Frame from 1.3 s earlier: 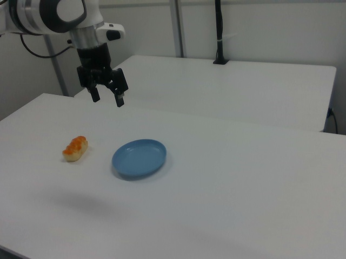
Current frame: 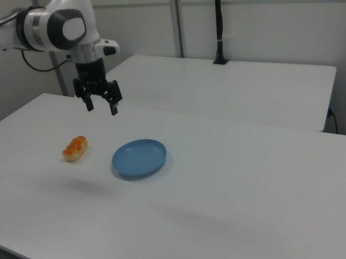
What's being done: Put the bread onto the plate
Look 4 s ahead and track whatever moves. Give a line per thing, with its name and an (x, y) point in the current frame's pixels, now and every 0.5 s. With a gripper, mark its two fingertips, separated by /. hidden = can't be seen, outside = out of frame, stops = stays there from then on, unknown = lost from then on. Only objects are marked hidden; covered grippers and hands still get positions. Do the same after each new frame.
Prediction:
orange-topped bread: (75, 148) (75, 148) (75, 148) (81, 146) (96, 140) (110, 135) (128, 145) (136, 152) (137, 155)
gripper: (114, 114)/(93, 110) (91, 130)/(73, 126) (77, 146)/(61, 141) (82, 151)/(67, 147) (78, 147)/(74, 146) (105, 137)/(101, 136) (136, 149)/(130, 148) (145, 154)/(130, 151) (143, 132)/(124, 129)

